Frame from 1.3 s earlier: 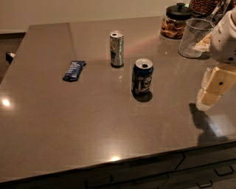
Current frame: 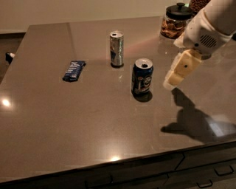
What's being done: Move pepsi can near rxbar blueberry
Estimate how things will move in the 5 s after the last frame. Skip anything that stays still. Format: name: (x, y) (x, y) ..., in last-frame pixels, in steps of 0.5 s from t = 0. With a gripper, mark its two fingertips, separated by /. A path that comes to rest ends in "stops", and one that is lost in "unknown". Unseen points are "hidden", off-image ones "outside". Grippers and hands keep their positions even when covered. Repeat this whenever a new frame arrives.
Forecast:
blue Pepsi can: (142, 78) (142, 78) (142, 78) (142, 78) (142, 78) (139, 74) (134, 68) (121, 65) (107, 64) (100, 65) (94, 66)
robot gripper: (168, 87)/(175, 44) (159, 87)/(166, 46) (150, 88)/(158, 49) (143, 89)/(150, 52) (136, 88)/(142, 57) (131, 78)/(135, 58) (125, 69)/(128, 53) (112, 67)/(115, 51) (98, 66)/(101, 50) (92, 67)/(94, 51) (85, 68)/(88, 52)

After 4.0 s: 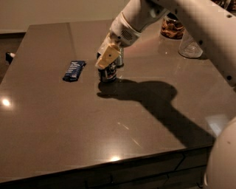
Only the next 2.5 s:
blue Pepsi can: (107, 64) (100, 65) (94, 66) (88, 66) (85, 67) (83, 68)
robot gripper: (98, 66)/(101, 50) (92, 67)/(94, 51) (85, 68)/(88, 52) (80, 69)/(82, 53) (77, 70)/(79, 54) (75, 71)/(77, 54)

